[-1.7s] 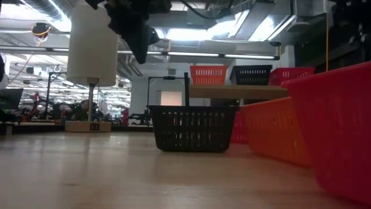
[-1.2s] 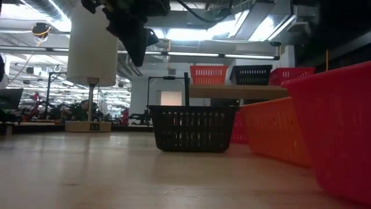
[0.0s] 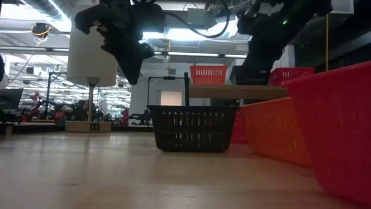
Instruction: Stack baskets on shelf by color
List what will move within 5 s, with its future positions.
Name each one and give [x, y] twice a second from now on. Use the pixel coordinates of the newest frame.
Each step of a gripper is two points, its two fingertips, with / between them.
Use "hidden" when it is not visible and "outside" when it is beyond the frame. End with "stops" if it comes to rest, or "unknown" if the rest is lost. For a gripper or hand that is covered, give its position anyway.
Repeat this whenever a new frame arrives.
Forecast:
red plastic basket: [261, 125] [261, 125] [263, 125] [269, 124] [274, 124] [274, 124] [274, 124] [274, 124] [274, 124] [275, 94] [294, 59]
robot's left gripper: [135, 84]/[135, 84] [138, 83]/[138, 83] [139, 82]/[139, 82] [140, 82]/[140, 82] [140, 82]/[140, 82] [141, 82]/[141, 82] [141, 82]/[141, 82] [141, 82]/[141, 82] [142, 81]/[142, 81] stops
robot's right gripper: [238, 78]/[239, 79] [241, 121]/[242, 120] [273, 120]/[273, 120] [284, 99]/[282, 100] [288, 104]/[284, 105] [287, 108]/[283, 109] [287, 105]/[278, 107] [284, 117]/[275, 115] [281, 129]/[278, 128] [270, 93]/[270, 93] [307, 43]/[307, 43]

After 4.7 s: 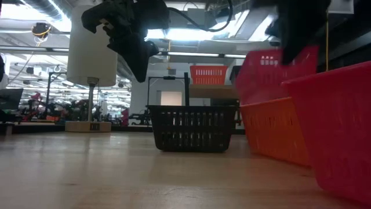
red plastic basket: [276, 78] [305, 46] [300, 23] [299, 34] [291, 52] [287, 63] [289, 68] [291, 73] stops
robot's left gripper: [144, 81]/[144, 81] [144, 81]/[144, 81] [147, 79]/[147, 79] [156, 76]/[156, 76] [156, 76]/[156, 76] [159, 75]/[159, 75] stops
robot's right gripper: [287, 63]/[287, 63] [318, 38]/[318, 38] [306, 16]/[306, 16] [314, 30]/[314, 30] [297, 50]/[297, 50] [294, 58]/[294, 58] [295, 58]/[294, 58] [296, 58]/[294, 59] [295, 53]/[295, 56] [330, 33]/[330, 41] [329, 109]/[332, 107]

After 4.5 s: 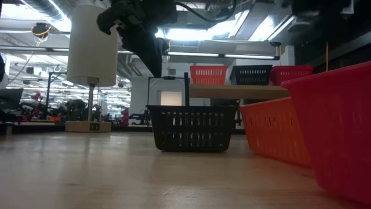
red plastic basket: [345, 132] [345, 132] [345, 132] [345, 132] [345, 132] hidden hidden [368, 128] [368, 128] [367, 128] [364, 130]
orange plastic basket: [296, 131] [296, 131] [296, 131] [296, 131] [296, 131] [300, 131] [307, 131] [301, 131] stops
robot's left gripper: [160, 76]/[160, 76] [160, 76]/[160, 76] [158, 74]/[158, 74] [158, 73]/[158, 73] [160, 72]/[160, 72] [161, 72]/[161, 72] [161, 72]/[161, 72] [161, 72]/[161, 72] [162, 72]/[162, 72] [165, 70]/[165, 70] [166, 69]/[166, 69]
robot's right gripper: [330, 33]/[330, 41] [329, 109]/[332, 107] [338, 101]/[338, 98] [291, 130]/[293, 129] [290, 76]/[289, 81] outside outside outside [364, 80]/[358, 73] outside outside

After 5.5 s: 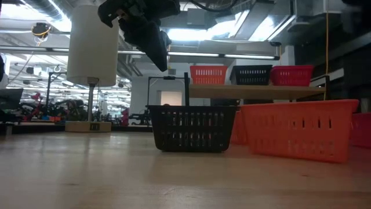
red plastic basket: [364, 130] [364, 130] [364, 130] [364, 130] [359, 100] [317, 34] [298, 15] [296, 27] [291, 46] [287, 62] [288, 63]
robot's right gripper: outside outside outside outside outside [317, 2]/[317, 2] [300, 10]/[300, 10] [301, 27]/[301, 27] [293, 53]/[293, 53] [291, 60]/[291, 60] [295, 60]/[293, 60]

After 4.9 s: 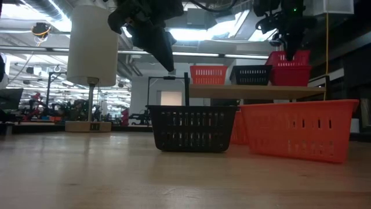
red plastic basket: [288, 62] [290, 68] [291, 73] stops
orange plastic basket: [299, 131] [299, 131] [299, 131] [299, 131] [299, 131] [299, 131] [299, 131] [299, 131] [298, 131] [298, 131] [308, 132]
orange plastic basket: [254, 127] [254, 127] [254, 127] [254, 127] [254, 127] [254, 127] [254, 127] [254, 127] [253, 127] [252, 127] [248, 117]
robot's left gripper: [173, 69]/[173, 69] [173, 69]/[173, 69] [175, 66]/[175, 66] [186, 50]/[186, 50] [185, 51]/[185, 51] [233, 47]/[234, 45] [249, 91]/[254, 88] [247, 102]/[252, 101] [248, 117]/[254, 117] [242, 129]/[246, 129] [242, 126]/[242, 126]
robot's right gripper: [294, 60]/[293, 60] [297, 59]/[294, 60] [293, 33]/[293, 38] [313, 4]/[309, 17] [306, 31]/[296, 47] [346, 2]/[327, 22] outside outside outside outside outside

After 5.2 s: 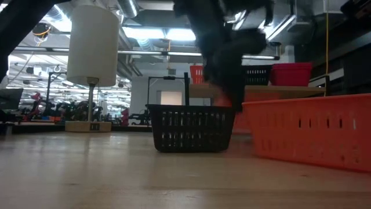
orange plastic basket: [314, 132] [315, 132] [315, 132] [315, 132] [315, 132] [315, 132] [315, 132] [315, 132] [315, 132] [315, 132] [348, 131]
orange plastic basket: [246, 111] [234, 47] [212, 38] [208, 51] [209, 59] [209, 62] [209, 65] [209, 72] stops
black plastic basket: [192, 128] [192, 128] [192, 128] [192, 128] [192, 128] [192, 128] [192, 128] [192, 128] [193, 128] [197, 129] [273, 130]
robot's left gripper: [242, 112]/[242, 112] [240, 35]/[240, 35] [205, 29]/[205, 29] [204, 51]/[204, 51] [203, 59]/[203, 59] [205, 61]/[205, 60] [212, 51]/[213, 51] [219, 42]/[220, 40] [199, 48]/[197, 42] [135, 125]/[130, 124] [232, 104]/[234, 105]

